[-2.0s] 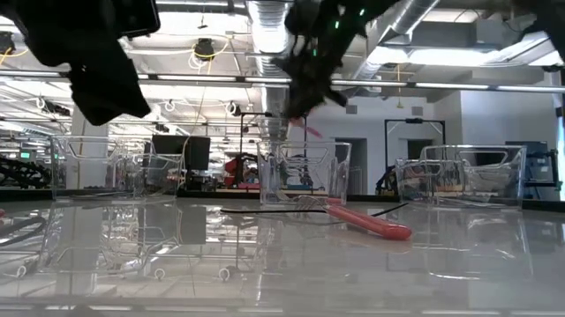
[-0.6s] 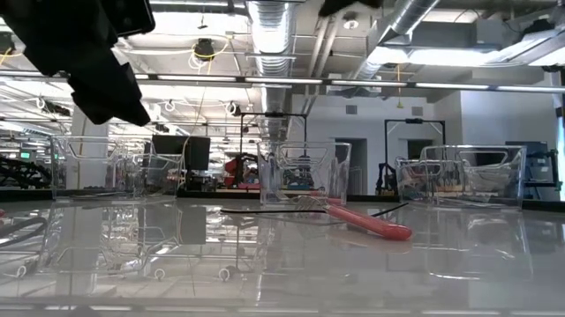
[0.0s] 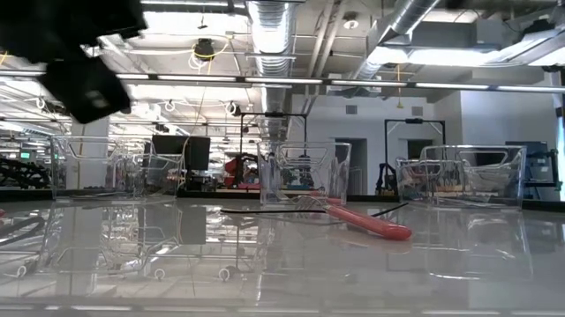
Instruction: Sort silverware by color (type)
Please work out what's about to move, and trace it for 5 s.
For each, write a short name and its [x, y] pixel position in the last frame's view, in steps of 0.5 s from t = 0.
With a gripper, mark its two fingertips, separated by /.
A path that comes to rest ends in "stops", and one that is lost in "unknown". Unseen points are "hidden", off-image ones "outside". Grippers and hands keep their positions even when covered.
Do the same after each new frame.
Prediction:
iridescent blue fork: hidden hidden hidden hidden hidden hidden [112, 68] [151, 38] [179, 17] [195, 7] [236, 22]
robot's left gripper: [79, 99]/[46, 62] outside outside outside outside outside [122, 71]/[112, 61] [123, 34]/[118, 10] [161, 15]/outside [170, 20]/outside [173, 23]/outside
robot's right gripper: outside/[445, 18] outside/[409, 62] outside/[422, 61] outside/[446, 62] outside/[435, 62] outside/[433, 18] outside/[323, 16] outside/[269, 20] [273, 3]/[268, 18] [275, 18]/[272, 24] [280, 23]/[280, 23]

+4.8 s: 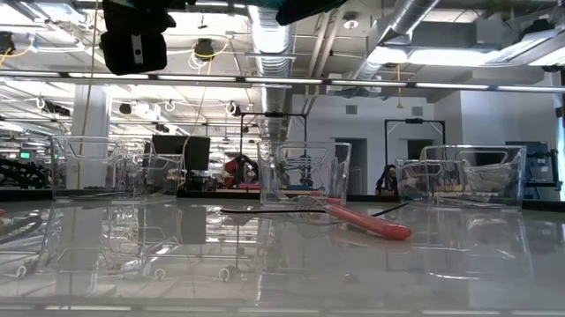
iridescent blue fork: [203, 4] [286, 50] [368, 97] [438, 147] [452, 198] stops
red-handled fork: [1, 213] [1, 213] [1, 213] [1, 213] [1, 213] [1, 213] [1, 213] [1, 213] [4, 212] [31, 173] [106, 99]
robot's left gripper: [169, 19]/outside [182, 16]/outside outside [168, 1]/outside outside outside [64, 74]/[32, 42] outside outside outside [117, 86]/[112, 85]
robot's right gripper: [280, 29]/[280, 30] [361, 63]/[360, 63] [427, 68]/[428, 68] [457, 123]/[458, 123] [459, 125]/[466, 125] [421, 115]/[431, 119] [372, 42]/[376, 54] [373, 64]/[377, 81] [386, 77]/[389, 94] [379, 63]/[383, 82] [326, 14]/[330, 37]

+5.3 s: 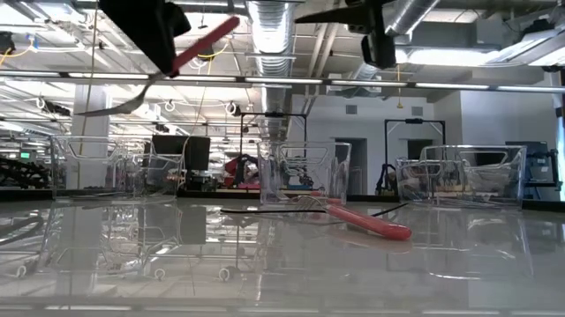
red-handled fork: [166, 71] [190, 85] [188, 98] [169, 105] [167, 107] [157, 105] [145, 100] [141, 93] [154, 93] [176, 92] [189, 102]
robot's left gripper: [171, 72]/[168, 71] [205, 83]/[205, 81] [201, 90]/[201, 89] [179, 100]/[179, 99] [174, 103]/[174, 101] [167, 101]/[166, 100] [155, 97]/[154, 95] [155, 92]/[153, 90] [171, 91]/[171, 89] [189, 88]/[189, 87] [196, 89]/[196, 88]
robot's right gripper: outside/[296, 23] [274, 33]/[290, 71] [236, 35]/[255, 71] [233, 27]/[253, 65] [208, 34]/[232, 72] [213, 47]/[239, 83] [217, 55]/[243, 90] [224, 67]/[252, 100] [224, 67]/[252, 101] [224, 70]/[251, 103] [234, 81]/[241, 89]

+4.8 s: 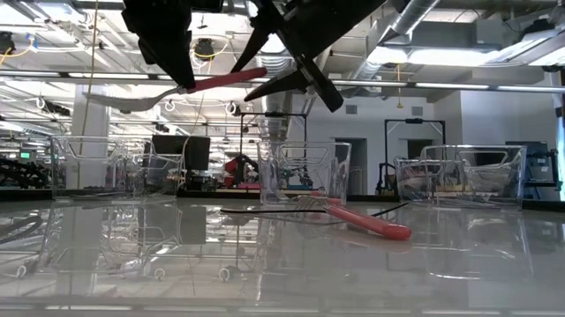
red-handled fork: [180, 89] [203, 122] [275, 81] [304, 118] [316, 179] [313, 194] stops
red-handled fork: [355, 218] [355, 218] [355, 218] [355, 218] [355, 218] [355, 218] [355, 218] [355, 218] [355, 218] [323, 215] [163, 199]
black fork: [316, 211] [316, 211] [316, 211] [316, 211] [316, 211] [316, 211] [316, 211] [316, 211] [316, 211] [293, 204] [175, 166]
robot's left gripper: [192, 88]/[192, 86] [206, 86]/[206, 84] [169, 62]/[169, 58] [146, 43]/[146, 39] [131, 37]/[132, 33] [136, 37]/[136, 33] [142, 9]/[134, 5] [230, 53]/[220, 47] [277, 183]/[270, 187] [275, 229]/[271, 233] [169, 219]/[169, 219]
robot's right gripper: [230, 77]/[247, 99] [238, 88]/[241, 92] [293, 50]/[295, 53] [313, 91]/[315, 93] [305, 104]/[317, 110] [303, 56]/[317, 75] [341, 101]/[366, 122] [408, 96]/[426, 114] [488, 20]/[491, 48] [513, 34]/[513, 52] [493, 17]/[496, 37]

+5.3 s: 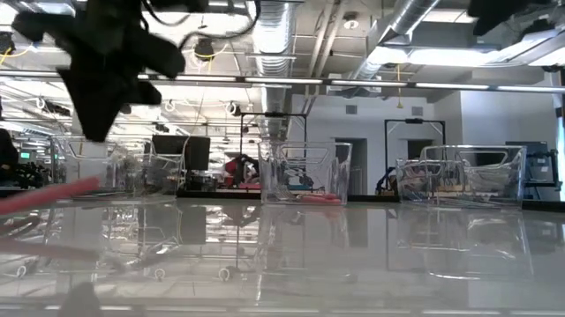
red-handled fork: [67, 189] [72, 186] [78, 201] [78, 206] [78, 206] [78, 206] [78, 206] [78, 206] [81, 194] [120, 138] [255, 100]
black fork: [104, 143] [98, 111] [129, 91] [127, 106] [112, 154] [110, 191] stops
robot's left gripper: [98, 145]/[98, 145] [95, 116]/[95, 116] [138, 87]/[138, 87] [141, 110]/[141, 110] [121, 137]/[122, 137] [129, 123]/[139, 126] [172, 73]/[177, 59] [111, 135]/[122, 125] [87, 228]/[90, 236] [137, 135]/[137, 134] [291, 80]/[293, 79]
robot's right gripper: [470, 22]/[476, 38] [425, 26]/[432, 41] [410, 27]/[419, 42] outside/[409, 15] outside outside outside outside outside outside outside

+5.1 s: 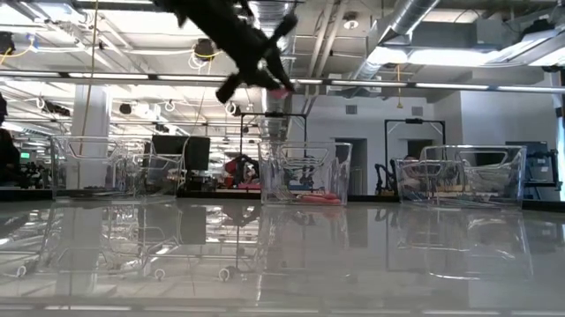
red-handled fork: [282, 92] [287, 155] [292, 193] stops
black fork: hidden hidden hidden hidden hidden hidden [7, 237] hidden hidden hidden [121, 110]
robot's left gripper: [292, 87]/[293, 86] [290, 137]/[293, 135] [274, 123]/[285, 112] [100, 55]/[71, 24] outside outside outside outside outside [140, 98]/[140, 98] [129, 107]/[129, 107]
robot's right gripper: outside outside/[436, 11] outside/[434, 11] outside/[387, 26] outside/[388, 25] [445, 16]/[430, 37] [427, 19]/[418, 40] [410, 7]/[409, 34] [405, 1]/[406, 30] outside/[422, 18] outside/[439, 6]

